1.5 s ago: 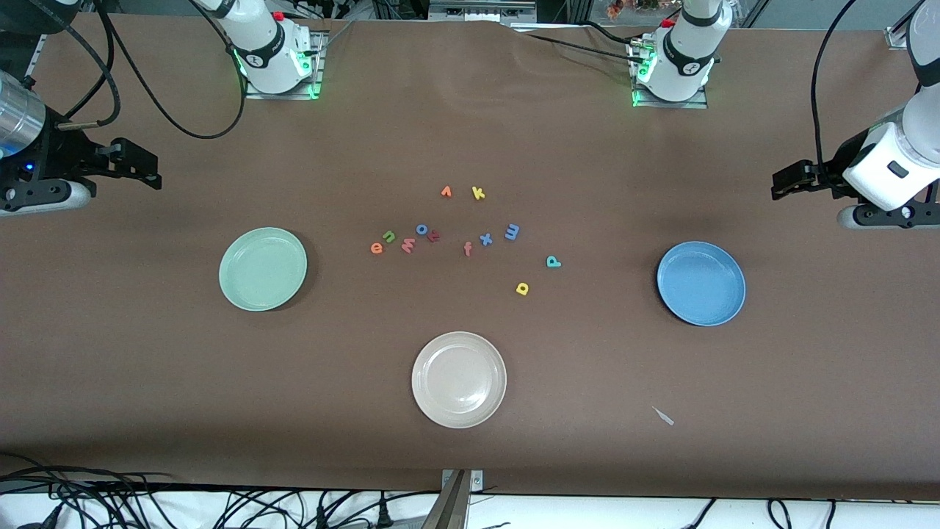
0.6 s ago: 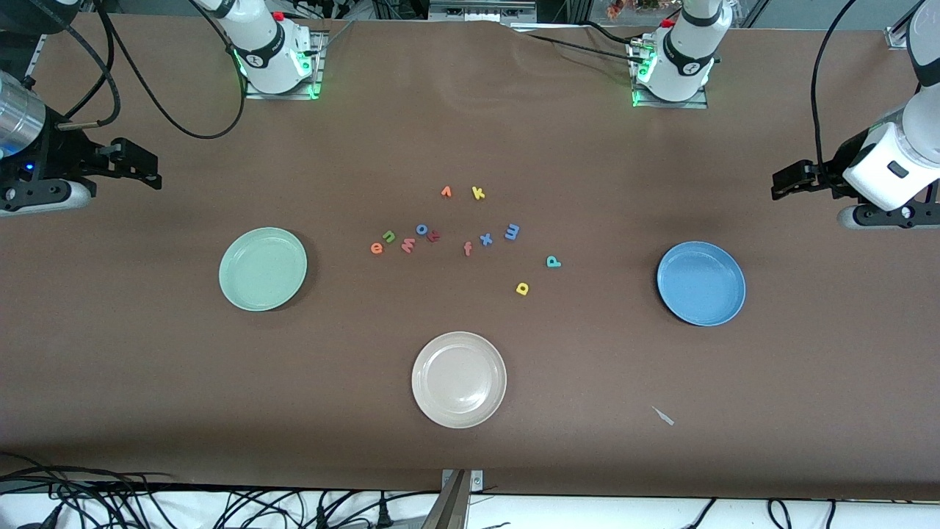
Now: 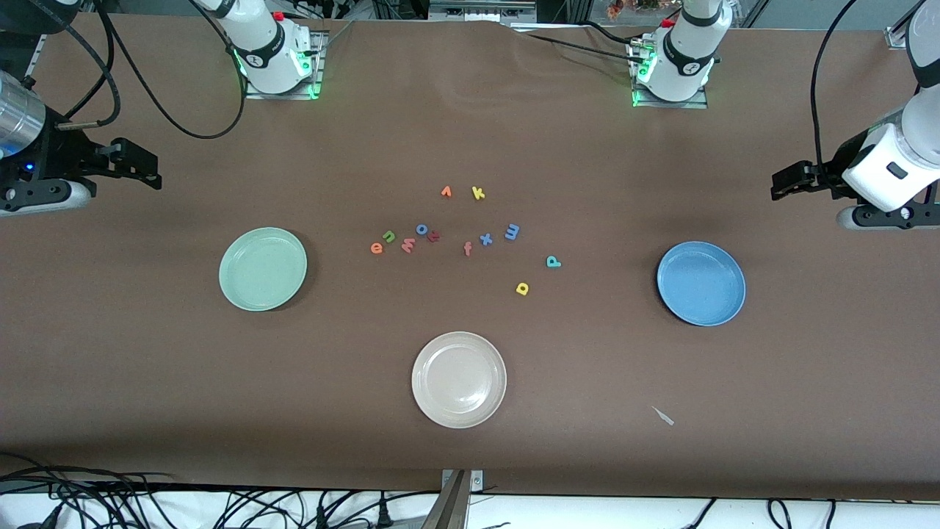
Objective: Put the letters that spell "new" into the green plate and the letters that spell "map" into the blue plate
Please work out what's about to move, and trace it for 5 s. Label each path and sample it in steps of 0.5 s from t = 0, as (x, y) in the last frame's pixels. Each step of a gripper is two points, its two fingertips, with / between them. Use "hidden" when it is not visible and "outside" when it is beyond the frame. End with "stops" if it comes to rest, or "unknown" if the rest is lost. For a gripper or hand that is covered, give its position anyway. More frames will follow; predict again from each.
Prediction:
robot's left gripper: (775, 194)/(830, 193) (775, 194)/(830, 193) (775, 194)/(830, 193) (774, 194)/(830, 193) (774, 194)/(830, 193) (752, 215)/(804, 215) (672, 254)/(718, 246) (601, 278)/(634, 253) (557, 281)/(571, 247) (551, 279)/(560, 246) (551, 279)/(556, 249)
robot's right gripper: (100, 191)/(158, 184) (100, 191)/(158, 184) (100, 191)/(158, 184) (100, 191)/(158, 184) (100, 191)/(158, 184) (118, 194)/(175, 188) (206, 212)/(257, 214) (270, 224)/(314, 231) (326, 233)/(364, 241) (345, 238)/(382, 248) (357, 241)/(392, 252)

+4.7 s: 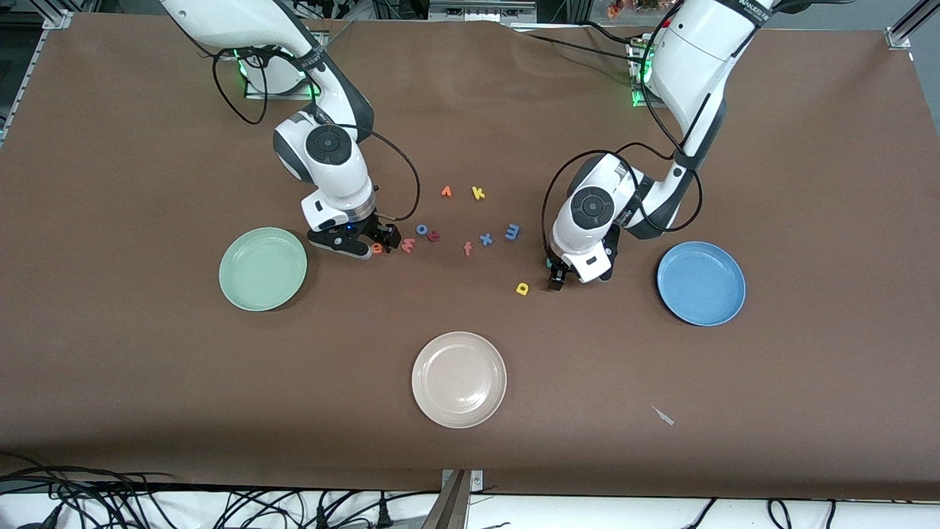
orange letter e: (378, 248) (378, 248) (378, 248) (378, 248) hidden hidden hidden hidden (278, 273) stops
teal letter p: (552, 262) (552, 262) (552, 262) hidden hidden hidden hidden (687, 284) stops
robot's left gripper: (551, 280)/(559, 248) (551, 279)/(555, 250) (552, 270)/(553, 259) (574, 260)/(578, 249) (644, 258)/(655, 252) (682, 280)/(695, 281) (651, 286)/(691, 287) (556, 289)/(593, 277) (512, 282)/(544, 264) (507, 292)/(536, 272) (512, 293)/(529, 280)
robot's right gripper: (352, 239)/(388, 250) (361, 243)/(395, 253) (362, 245)/(396, 254) (363, 248)/(392, 256) (372, 253)/(387, 257) (373, 254)/(384, 257) (333, 263)/(346, 266) (273, 272)/(286, 272) (265, 274)/(278, 273) (256, 273)/(284, 271) (317, 250)/(347, 255)

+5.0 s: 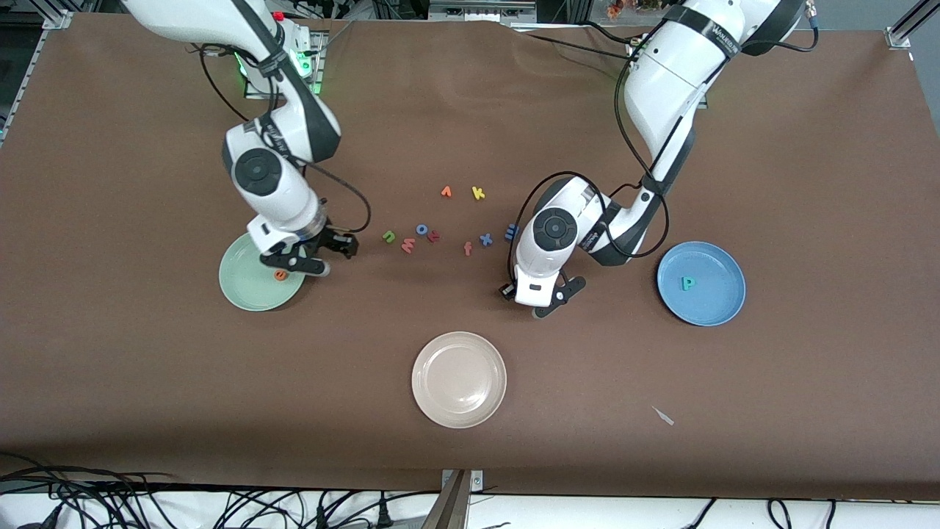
robot's left gripper: (511, 293)/(529, 280) (523, 291)/(533, 284) (583, 283)/(596, 278) (672, 276)/(686, 276) (681, 267)/(694, 268) (648, 259)/(687, 264) (559, 238)/(597, 251) (507, 219)/(542, 233) (497, 219)/(530, 233) (502, 225)/(522, 233) (511, 231)/(520, 234)
robot's right gripper: (315, 251)/(346, 256) (363, 232)/(389, 243) (378, 223)/(403, 234) (370, 228)/(395, 239) (374, 228)/(399, 238) (375, 231)/(396, 239) (375, 231)/(398, 240) (377, 232)/(398, 240) (378, 235)/(399, 243) stops

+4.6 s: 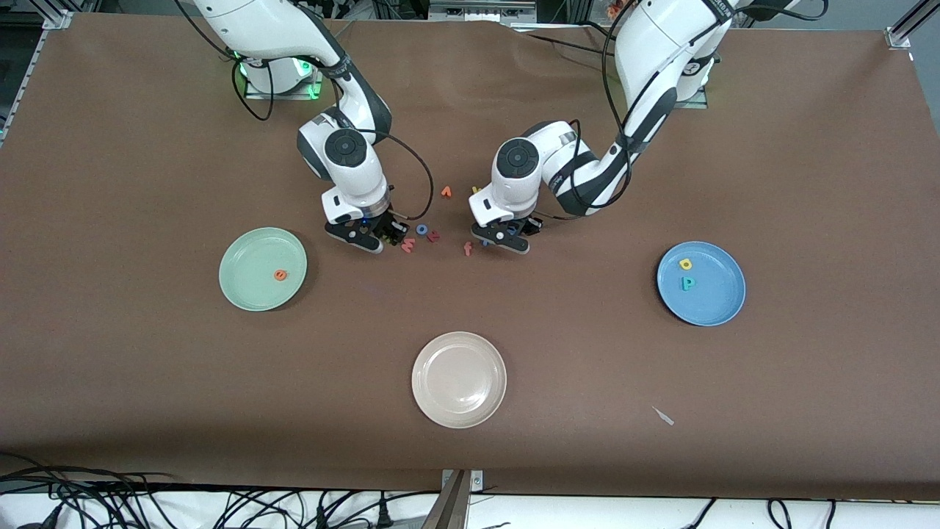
robot's left gripper: (504, 227)/(518, 232) (526, 236)/(536, 239) (605, 248)/(616, 252) (709, 265)/(719, 271) (708, 268)/(734, 283) (742, 270)/(787, 282) (798, 245)/(850, 247) (808, 203)/(867, 207) (785, 193)/(843, 199) (794, 188)/(852, 194) (796, 188)/(855, 193)
robot's right gripper: (380, 236)/(395, 242) (384, 238)/(394, 241) (363, 244)/(374, 248) (294, 257)/(307, 258) (263, 260)/(280, 260) (275, 255)/(302, 257) (346, 235)/(372, 242) (386, 229)/(410, 238) (394, 234)/(417, 243) (395, 238)/(418, 247) (401, 244)/(410, 247)

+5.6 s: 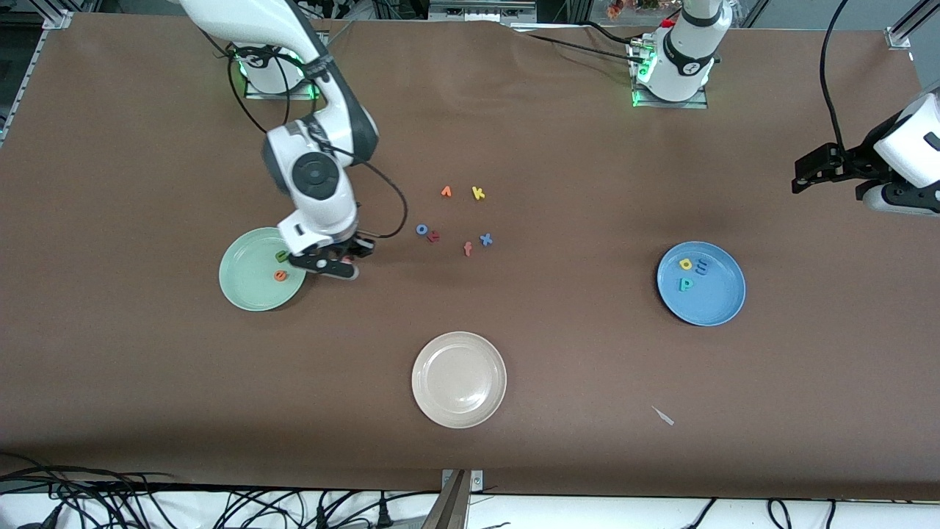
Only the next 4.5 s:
robot's right gripper: (337, 254)/(348, 256) (262, 264)/(274, 264) (250, 263)/(280, 263) (240, 260)/(278, 261) (215, 248)/(258, 248) (183, 245)/(237, 243) (152, 217)/(206, 213) (106, 184)/(160, 183) stops

